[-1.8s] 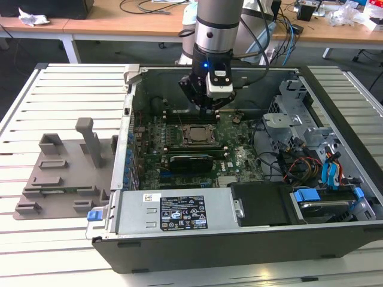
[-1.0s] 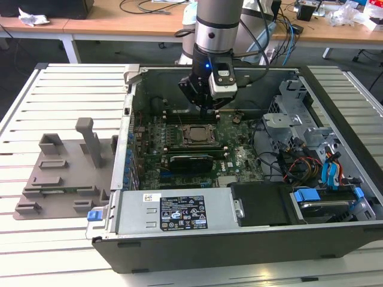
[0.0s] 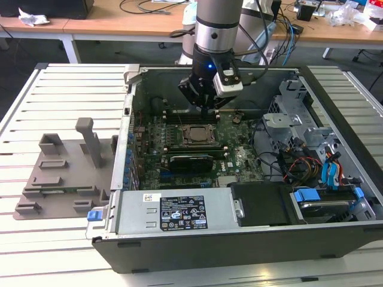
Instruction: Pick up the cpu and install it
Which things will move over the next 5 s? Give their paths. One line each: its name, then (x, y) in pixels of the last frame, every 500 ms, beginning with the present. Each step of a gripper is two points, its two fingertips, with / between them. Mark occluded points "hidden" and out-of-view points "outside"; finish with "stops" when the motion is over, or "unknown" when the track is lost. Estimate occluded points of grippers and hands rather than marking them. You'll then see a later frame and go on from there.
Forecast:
gripper: (204, 119)/(203, 119) (204, 119)/(204, 119) (204, 119)/(204, 119) (204, 119)/(204, 119) (205, 119)/(204, 119) (204, 117)/(204, 117) (202, 117)/(201, 117) (198, 117)/(197, 117) (195, 117)/(195, 117) (193, 117)/(193, 117) (188, 118)/(188, 118)

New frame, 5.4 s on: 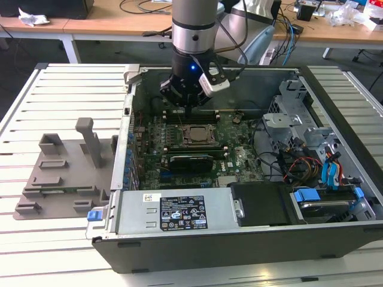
thin metal CPU socket lever: (180, 120) (180, 120) (180, 120) (180, 120) (180, 120) (180, 120) (181, 119) (182, 119) (183, 118) (185, 118) (192, 119)
gripper: (187, 118)/(187, 118) (184, 118)/(184, 118) (178, 118)/(178, 118) (172, 116)/(172, 116) (170, 112)/(169, 112) (171, 111)/(171, 111) (176, 111)/(176, 111) (178, 111)/(178, 111) (179, 111)/(179, 111) (181, 111)/(181, 111) (185, 111)/(184, 111)

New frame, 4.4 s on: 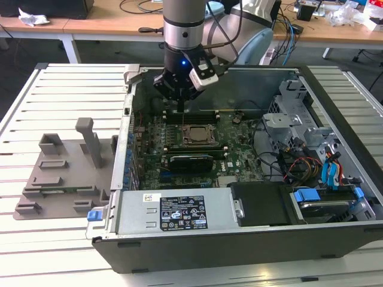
thin metal CPU socket lever: (183, 118) (190, 119) (194, 120) stops
gripper: (181, 111)/(181, 111) (184, 111)/(184, 111) (186, 112)/(185, 112) (186, 113)/(185, 113) (186, 113)/(185, 113) (186, 115)/(185, 115) (185, 116)/(185, 116) (185, 117)/(185, 117) (185, 118)/(185, 118) (188, 117)/(188, 117) (192, 118)/(192, 118)

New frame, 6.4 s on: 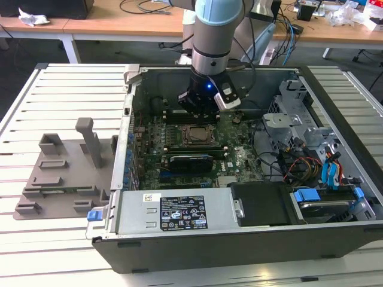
gripper: (199, 123)/(199, 123) (201, 124)/(200, 124) (201, 125)/(201, 125) (201, 125)/(201, 125) (204, 125)/(204, 125) (204, 125)/(204, 125) (204, 125)/(204, 125) (204, 124)/(204, 124) (204, 122)/(204, 122) (205, 124)/(205, 124) (206, 128)/(205, 128)

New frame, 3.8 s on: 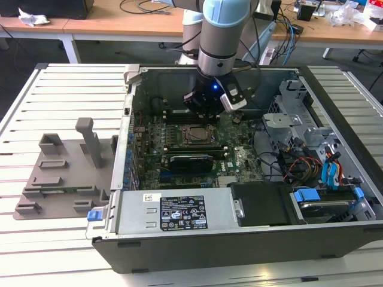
gripper: (204, 123)/(204, 123) (205, 123)/(204, 123) (205, 126)/(205, 126) (206, 131)/(206, 131) (207, 131)/(207, 131) (208, 130)/(207, 130) (209, 125)/(208, 125) (209, 123)/(209, 123) (209, 123)/(209, 123) (210, 127)/(209, 127) (210, 130)/(210, 130)

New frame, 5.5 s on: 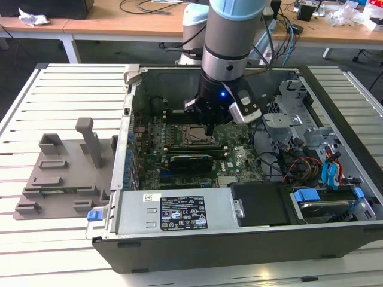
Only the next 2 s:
gripper: (209, 133)/(209, 133) (199, 137)/(198, 137) (189, 143)/(189, 143) (185, 146)/(185, 146) (183, 146)/(182, 146)

